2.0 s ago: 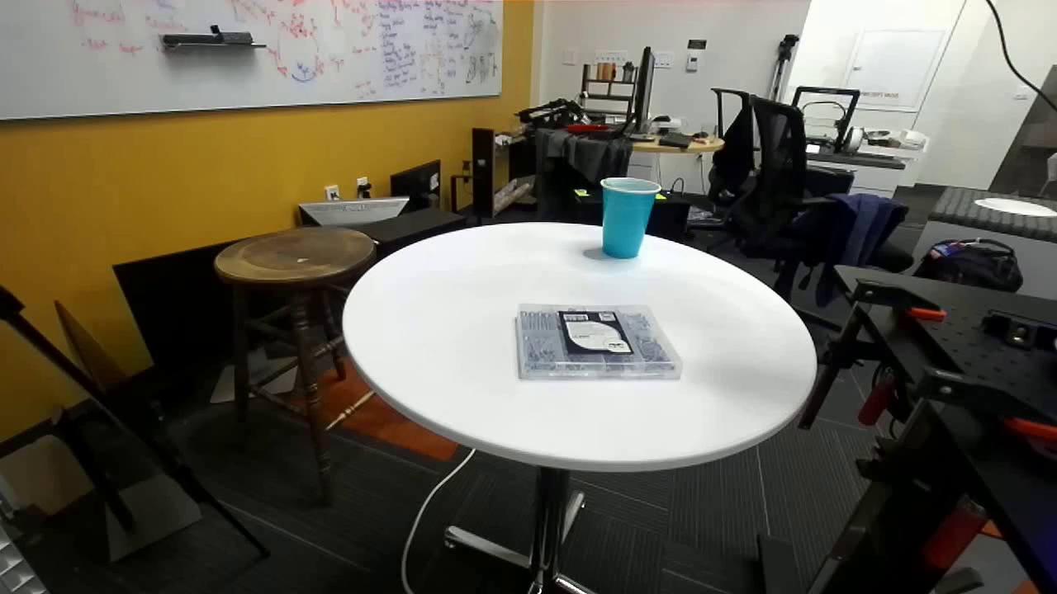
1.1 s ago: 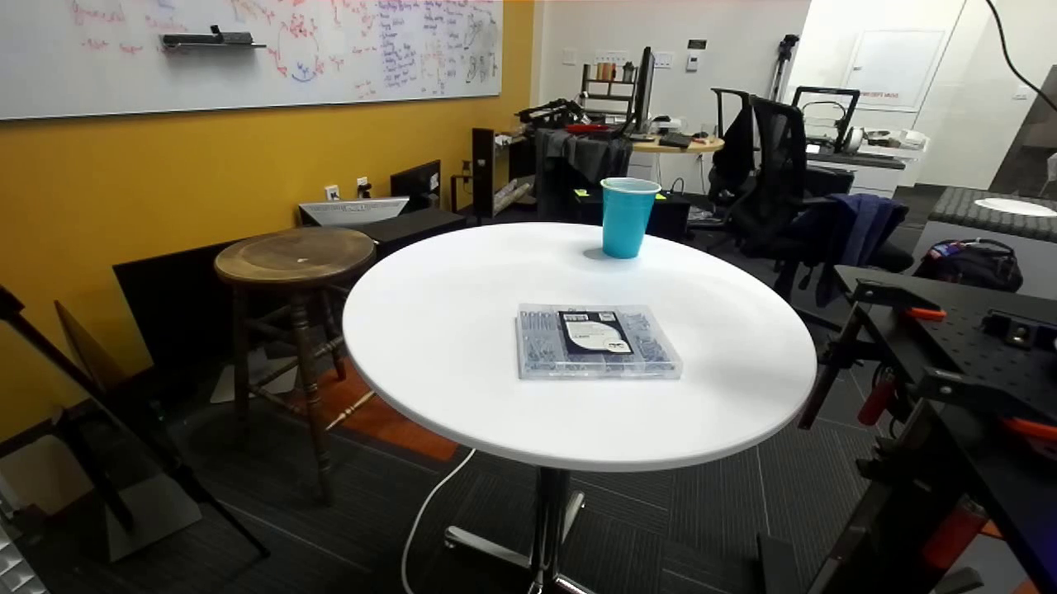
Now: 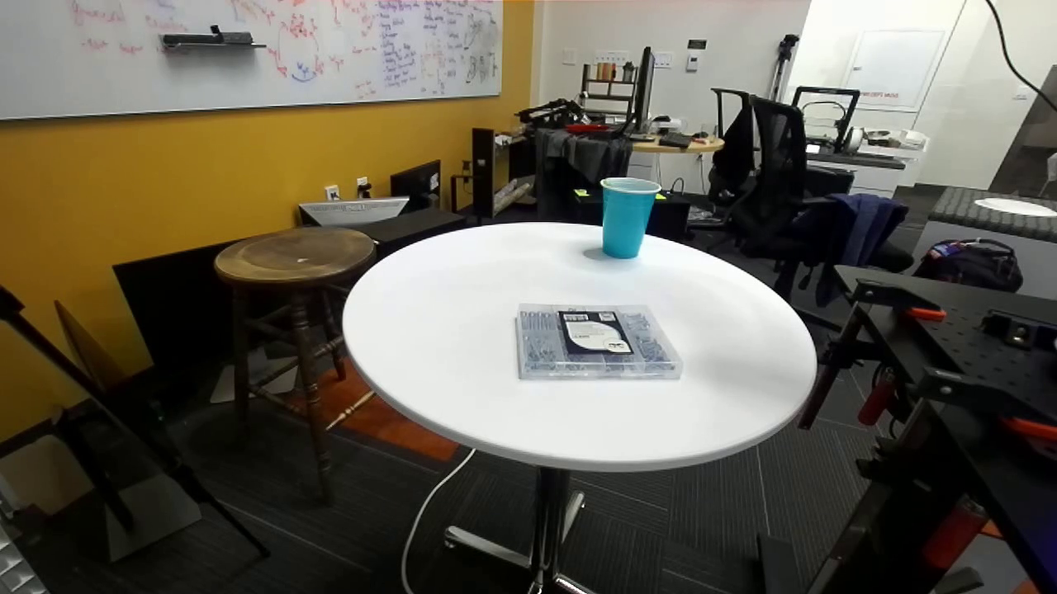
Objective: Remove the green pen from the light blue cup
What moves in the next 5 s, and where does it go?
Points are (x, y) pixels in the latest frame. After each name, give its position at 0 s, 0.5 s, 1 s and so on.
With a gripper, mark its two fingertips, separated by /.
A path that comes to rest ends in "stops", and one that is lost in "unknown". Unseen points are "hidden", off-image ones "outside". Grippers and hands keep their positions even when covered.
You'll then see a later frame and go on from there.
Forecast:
gripper: outside outside (745, 21)/(741, 22) (720, 63)/(712, 70) (693, 96)/(683, 108) (665, 115)/(658, 130) (638, 134)/(631, 147) (633, 146)/(625, 159) (634, 147)/(626, 161) (636, 154)/(630, 167) (634, 163)/(629, 173)

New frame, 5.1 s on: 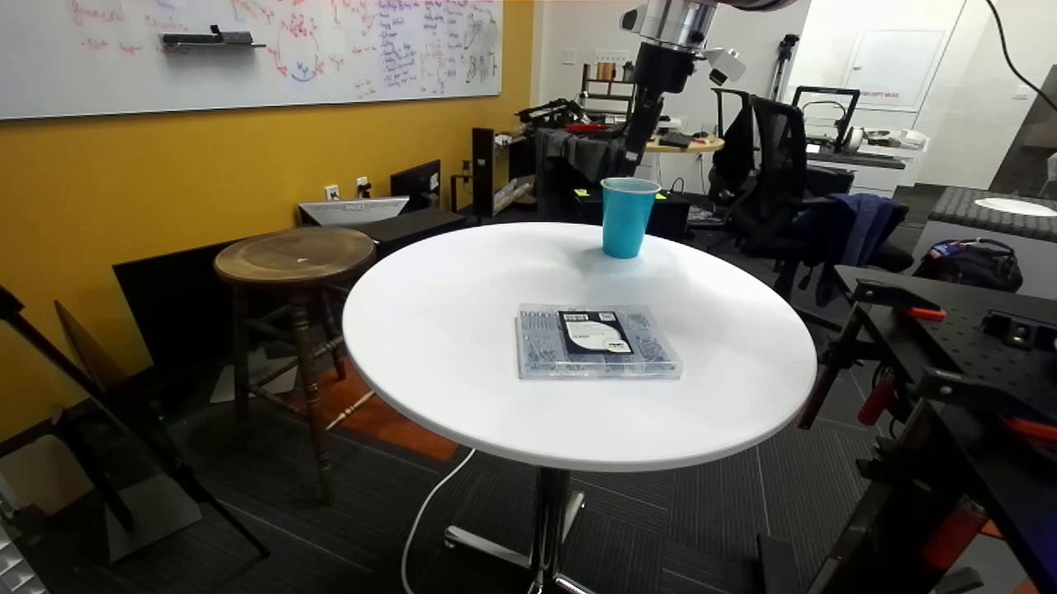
green pen: hidden hidden hidden hidden hidden hidden (610, 192) (600, 145) (590, 97) (556, 121) (531, 148)
gripper: (633, 165)/(628, 175) (628, 184)/(623, 193) (621, 185)/(615, 193) (618, 193)/(611, 201) (611, 203)/(610, 205) (604, 194)/(602, 196) (616, 178)/(615, 180) (630, 126)/(628, 128) (592, 83)/(590, 85) (541, 89)/(540, 92) (525, 133)/(524, 136)

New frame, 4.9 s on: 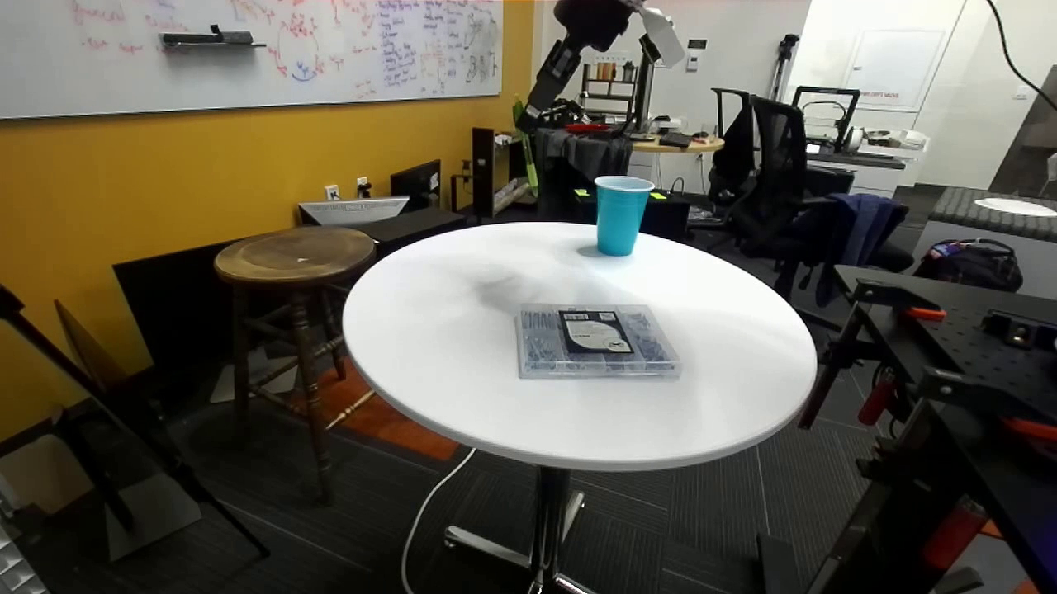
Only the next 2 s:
green pen: (527, 142) (556, 188) (571, 227) (567, 254) (563, 281)
gripper: (523, 126)/(522, 129) (553, 177)/(552, 180) (566, 207)/(566, 209) (568, 203)/(565, 216) (567, 192)/(561, 211)

